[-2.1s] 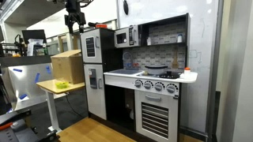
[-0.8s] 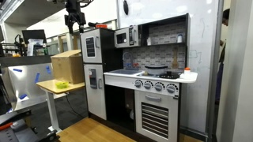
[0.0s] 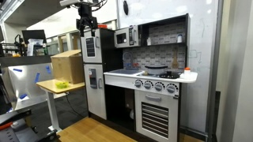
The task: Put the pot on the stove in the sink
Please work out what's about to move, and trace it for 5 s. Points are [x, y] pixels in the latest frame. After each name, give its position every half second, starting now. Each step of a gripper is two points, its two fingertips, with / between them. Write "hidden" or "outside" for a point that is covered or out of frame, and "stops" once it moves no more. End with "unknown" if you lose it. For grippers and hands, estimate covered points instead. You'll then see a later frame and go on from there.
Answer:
gripper: [93, 36]/[83, 37] [114, 42]/[104, 43] [127, 44]/[117, 45] [127, 43]/[117, 44] [130, 43]/[120, 42] [142, 40]/[132, 39] [143, 45]/[130, 45] [143, 45]/[130, 45] [135, 50]/[124, 50] [138, 55]/[126, 56] [145, 58]/[133, 60]

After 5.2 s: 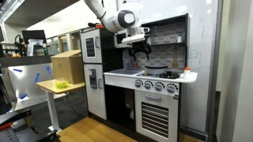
gray toy pot: [156, 70] [156, 70] [156, 70] [156, 70] [156, 70] [156, 70] [156, 70] [156, 70] [157, 70] [157, 66] [145, 61]
gripper: [148, 60]/[136, 61] [150, 61]/[138, 63] [153, 63]/[141, 65] [147, 64]/[135, 66] [147, 66]/[135, 68] [148, 62]/[137, 64] [152, 65]/[140, 67] [153, 68]/[143, 70] [151, 69]/[147, 70] [149, 67]/[148, 67] [138, 59]/[137, 59]

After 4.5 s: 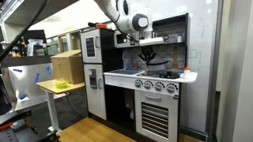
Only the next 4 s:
gray toy pot: [157, 66] [144, 61] [130, 63] [131, 64] [130, 65] [125, 67] [125, 71] [126, 73] [126, 73]
gripper: [149, 66]/[148, 66] [136, 59]/[136, 59] [121, 60]/[121, 60] [124, 63]/[123, 63] [122, 64]/[121, 64] [118, 67]/[117, 67] [118, 72]/[117, 72] [123, 70]/[116, 71] [130, 68]/[119, 68]

